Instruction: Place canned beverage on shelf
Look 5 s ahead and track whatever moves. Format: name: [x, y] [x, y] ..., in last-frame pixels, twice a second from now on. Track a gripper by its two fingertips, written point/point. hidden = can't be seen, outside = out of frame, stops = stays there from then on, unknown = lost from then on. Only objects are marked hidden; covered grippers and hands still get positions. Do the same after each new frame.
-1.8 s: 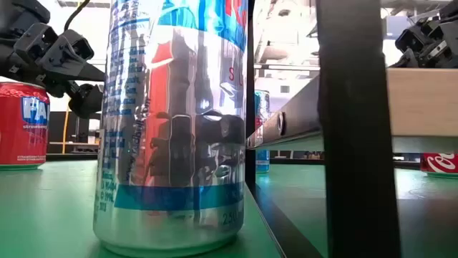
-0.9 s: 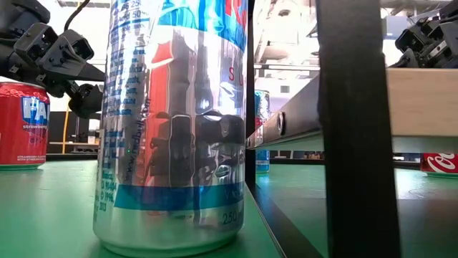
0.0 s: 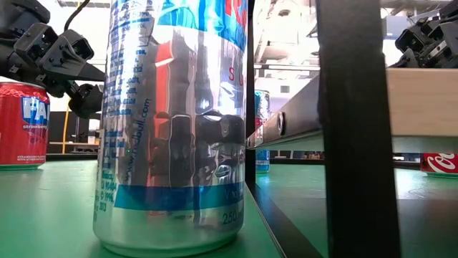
robot's left gripper: [120, 104]/[105, 79] [119, 105]/[105, 78] [123, 89]/[117, 46] [130, 22]/outside [161, 21]/outside [179, 39]/[180, 18] [178, 41]/[181, 17] [177, 42]/[180, 18] stops
robot's right gripper: [352, 87]/[351, 88] [352, 87]/[351, 88] [351, 85]/[351, 86] [357, 12]/[356, 14] [317, 34]/[317, 35] [333, 73]/[344, 74] [331, 107]/[348, 105] [330, 117]/[351, 116] [336, 132]/[360, 130] [336, 135]/[358, 133] [327, 101]/[350, 107]

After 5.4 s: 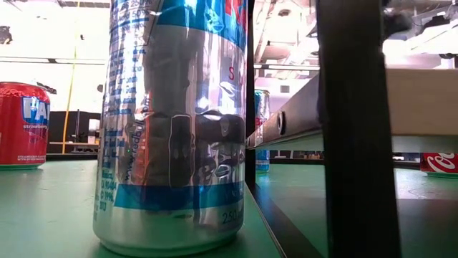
robot's left gripper: [184, 29]/[186, 7] [184, 28]/[186, 6] [184, 28]/[186, 5] [186, 35]/[192, 9] [187, 41]/[195, 15] [187, 40]/[194, 16] [187, 40]/[194, 16] [188, 39]/[194, 15] [188, 39]/[194, 15] [187, 41]/[193, 17] [174, 58]/[177, 29]
robot's right gripper: [335, 44]/[360, 61] outside outside outside outside outside outside outside outside outside [299, 50]/[328, 62]

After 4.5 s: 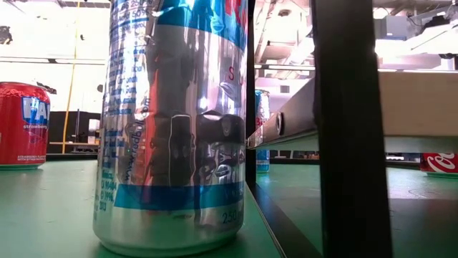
robot's left gripper: [187, 41]/[193, 17] [174, 58]/[177, 29] [171, 51]/[162, 16] [203, 54]/[201, 22] [213, 55]/[217, 20] [221, 36]/[226, 3] [226, 36]/[233, 6] [227, 38]/[233, 8] [228, 36]/[234, 0] stops
robot's right gripper: outside [299, 50]/[328, 62] [313, 57]/[345, 65] [365, 73]/[409, 75] [372, 66]/[415, 71] [338, 46]/[370, 62] [371, 67]/[415, 74] [400, 74]/[441, 76] [418, 84]/[448, 86] [415, 102]/[448, 105] [413, 115]/[450, 115]

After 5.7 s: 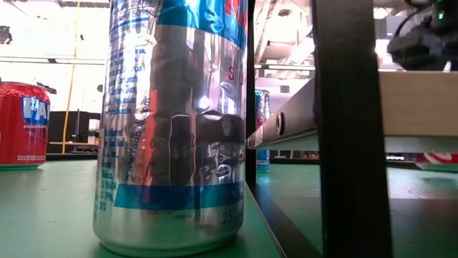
red Coca-Cola can: [438, 132] [443, 44] hidden hidden hidden hidden hidden hidden hidden hidden hidden
robot's left gripper: [226, 40]/[232, 6] [226, 41]/[231, 9] [225, 43]/[230, 14] [224, 47]/[231, 17] [228, 39]/[234, 7] [228, 40]/[234, 7] [228, 39]/[234, 5] [228, 39]/[234, 6] [184, 61]/[189, 40] [70, 52]/[74, 31] [33, 82]/[43, 75]
robot's right gripper: [408, 113]/[440, 117] [440, 22]/outside outside outside outside outside outside outside outside outside outside

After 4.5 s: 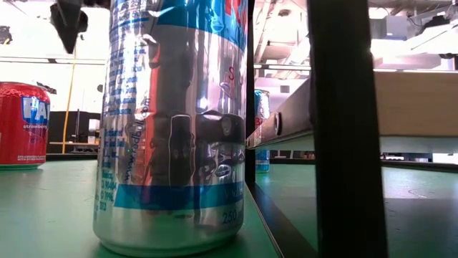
red strawberry Fanta can: [23, 125] [23, 125] [23, 125] hidden hidden hidden [268, 15] [281, 50] [256, 88] hidden hidden
robot's left gripper: [70, 52]/[74, 31] [33, 82]/[43, 75] [16, 119]/[23, 114] [16, 118]/[20, 112] [60, 64]/[64, 45] outside [252, 19]/outside [281, 63]/[282, 49] [254, 91]/[249, 77] [213, 106]/[199, 98] [204, 123]/[187, 111]
robot's right gripper: outside outside outside outside outside outside outside outside outside/[380, 3] outside/[371, 7] outside/[370, 7]

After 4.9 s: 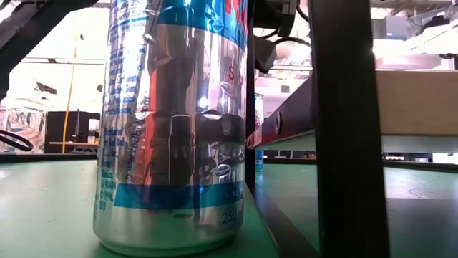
robot's left gripper: [202, 125]/[185, 115] [217, 96]/[203, 80] [197, 13]/outside outside [124, 10]/outside [130, 13]/outside [135, 16]/outside [135, 15]/outside [136, 15]/outside [138, 18]/outside [138, 23]/outside
robot's right gripper: outside/[370, 7] outside/[369, 8] outside outside [204, 44]/[195, 65] [213, 70]/[198, 81] [214, 104]/[198, 111] [209, 99]/[200, 109] outside/[239, 22] outside outside

